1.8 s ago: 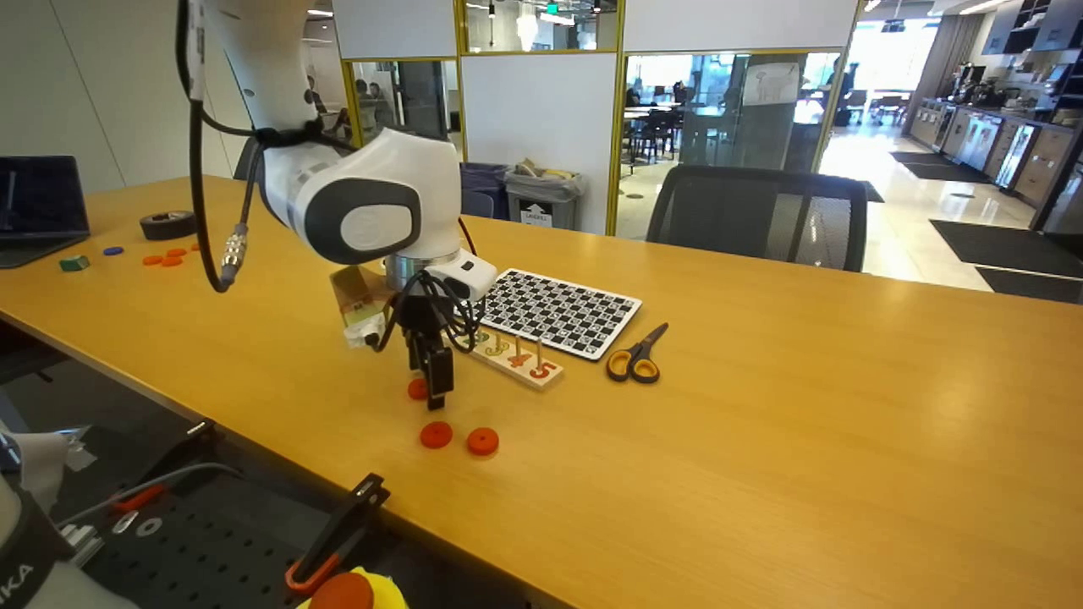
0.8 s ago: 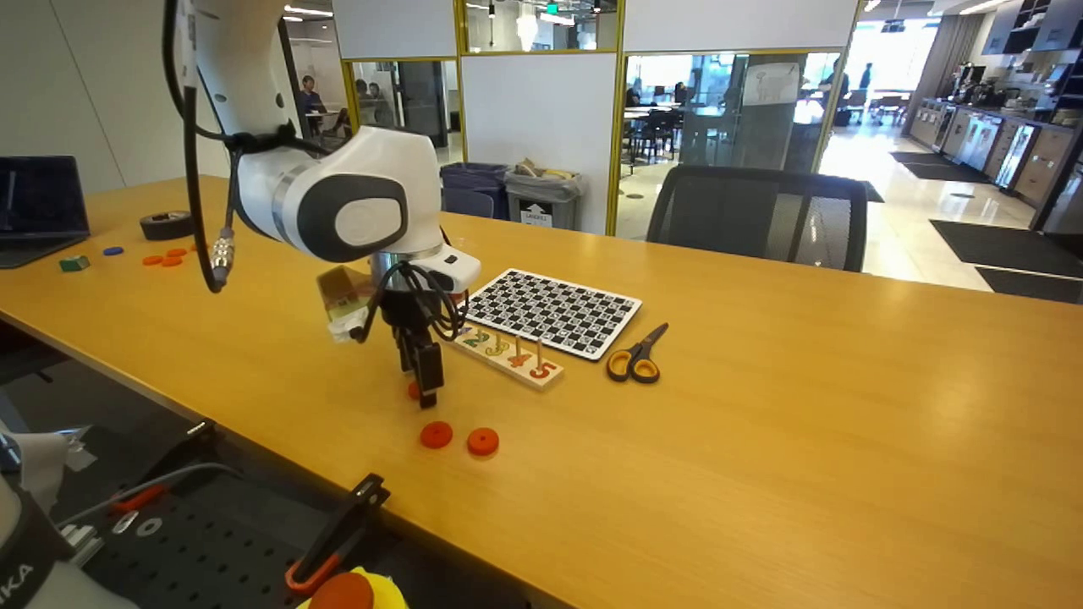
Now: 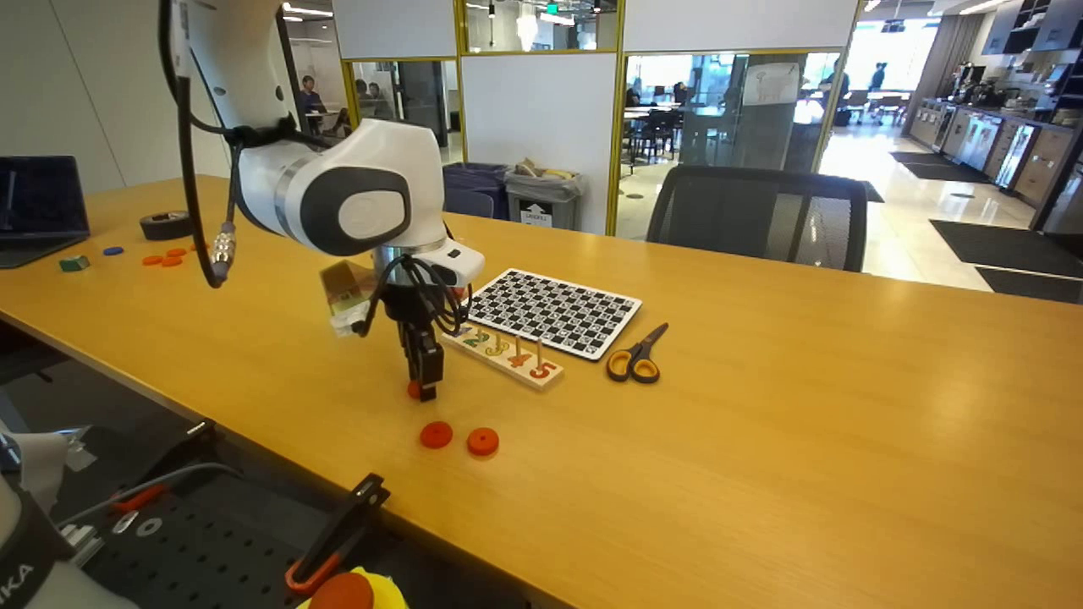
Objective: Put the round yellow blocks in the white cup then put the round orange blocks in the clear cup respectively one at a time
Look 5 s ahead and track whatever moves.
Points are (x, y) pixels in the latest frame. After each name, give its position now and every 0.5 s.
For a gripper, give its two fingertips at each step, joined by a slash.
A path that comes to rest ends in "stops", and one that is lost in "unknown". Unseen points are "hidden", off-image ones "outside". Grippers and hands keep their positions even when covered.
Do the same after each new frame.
round orange block: (420, 389) (428, 362) (447, 302) (452, 254) (451, 239) (452, 253) (457, 286) (457, 286) (457, 286) hidden hidden
gripper: (428, 397)/(417, 378) (432, 377)/(424, 363) (455, 305)/(447, 292) (458, 254)/(449, 242) (458, 241)/(449, 231) (457, 245)/(447, 236) (458, 258)/(440, 240) (461, 270)/(445, 251) (454, 319)/(445, 296) (443, 386)/(444, 352) (434, 422)/(444, 377)

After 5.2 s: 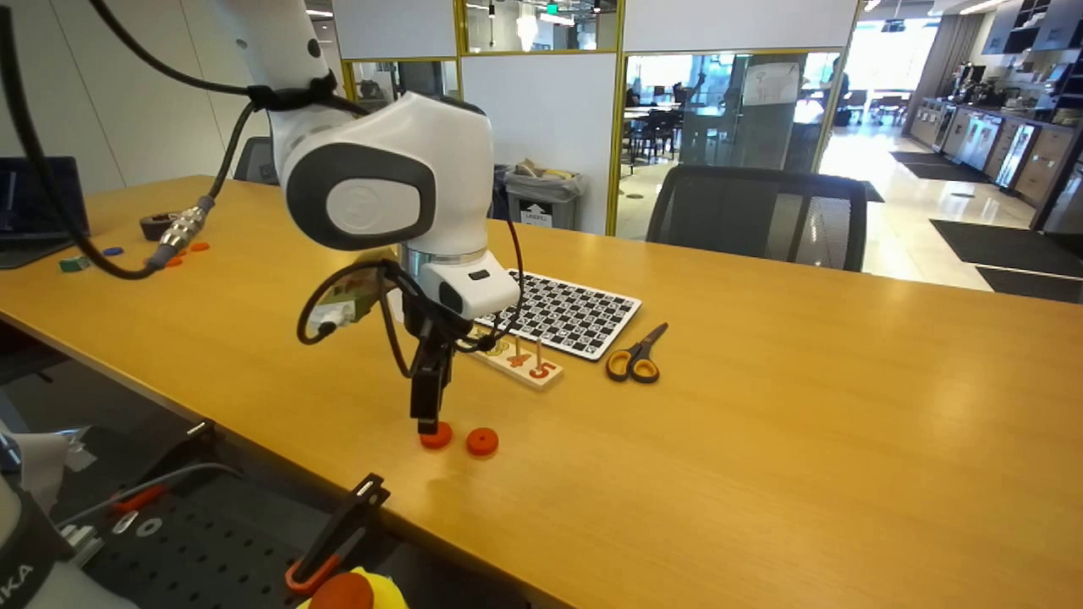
round orange block: (437, 435) (437, 435) (437, 435) (437, 435) (437, 435) (437, 435) (437, 435) (437, 434) (437, 425) (437, 352) (439, 284)
gripper: (429, 431)/(441, 383) (418, 454)/(431, 404) (430, 463)/(439, 413) (430, 461)/(439, 411) (428, 455)/(436, 407) (437, 457)/(444, 409) (432, 458)/(440, 410) (433, 450)/(439, 414) (435, 438)/(438, 417) (441, 376)/(440, 357) (443, 288)/(438, 273)

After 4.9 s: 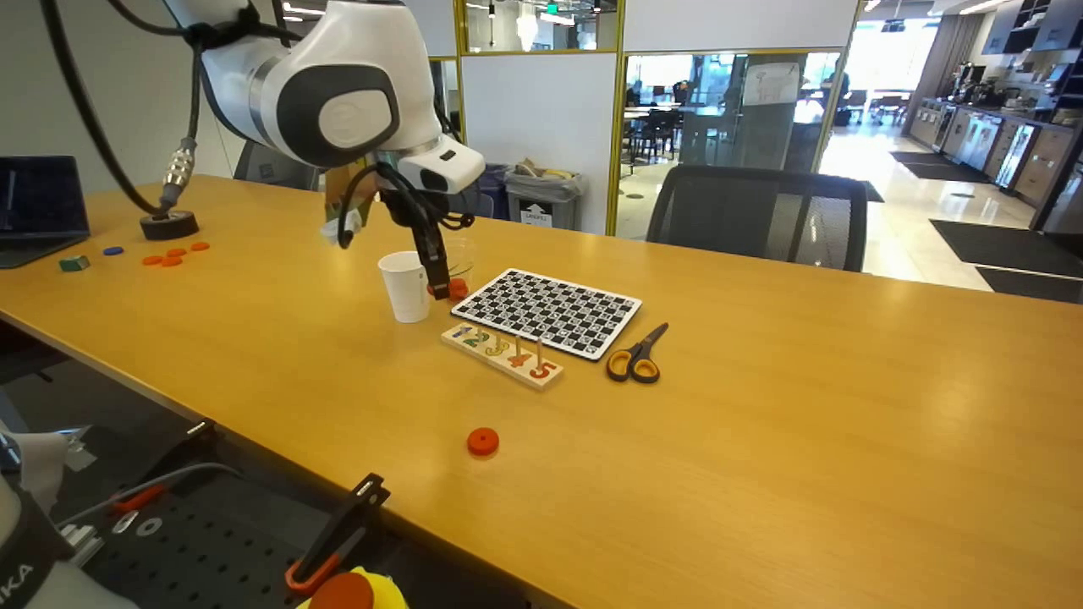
round orange block: (438, 289) (446, 250) (442, 243) (448, 242) (452, 283) (452, 283) (452, 283) hidden hidden hidden hidden
gripper: (443, 296)/(438, 281) (452, 255)/(444, 242) (446, 248)/(437, 237) (454, 247)/(445, 238) (465, 258)/(450, 243) (480, 260)/(464, 244) (472, 285)/(463, 270) (468, 347)/(463, 321) (477, 410)/(473, 369) (471, 443)/(470, 395) (468, 459)/(468, 407)

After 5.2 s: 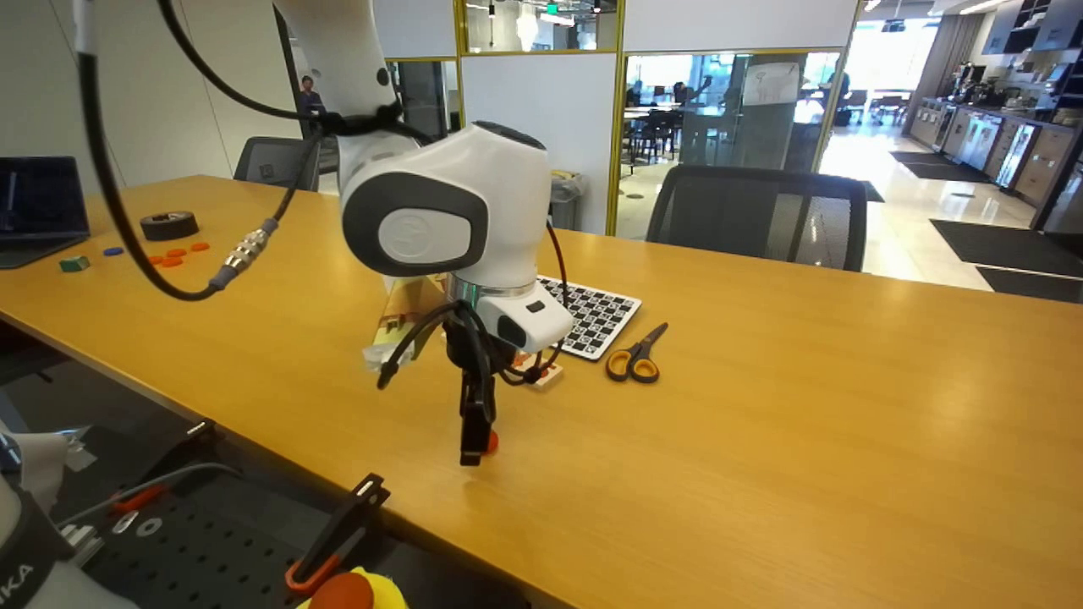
round orange block: (482, 442) (482, 442) (482, 440) (481, 424) (473, 364) (460, 269) (449, 251) (444, 240) (449, 260) (450, 275) (450, 276)
gripper: (470, 462)/(470, 410) (476, 467)/(475, 415) (477, 465)/(476, 422) (479, 448)/(478, 425) (474, 373)/(470, 356) (462, 264)/(455, 252) (446, 239)/(438, 229) (448, 245)/(440, 236) (456, 253)/(441, 237) (443, 262)/(420, 250) (397, 228)/(368, 224)

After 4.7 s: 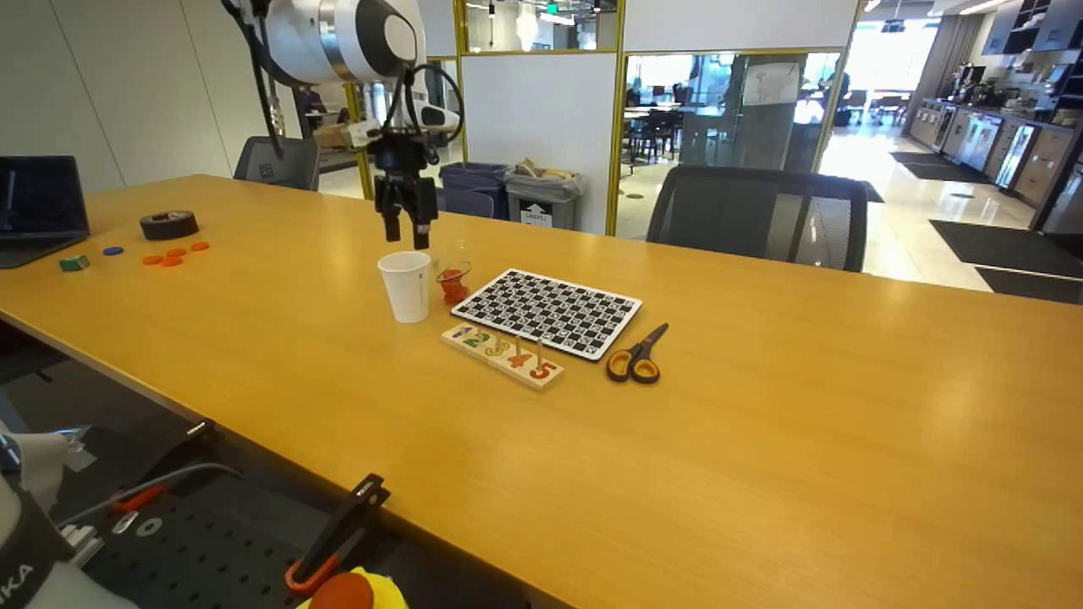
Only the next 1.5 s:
gripper: (423, 247)/(396, 241) (379, 223)/(345, 219) (371, 237)/(318, 221) (368, 186)/(300, 168)

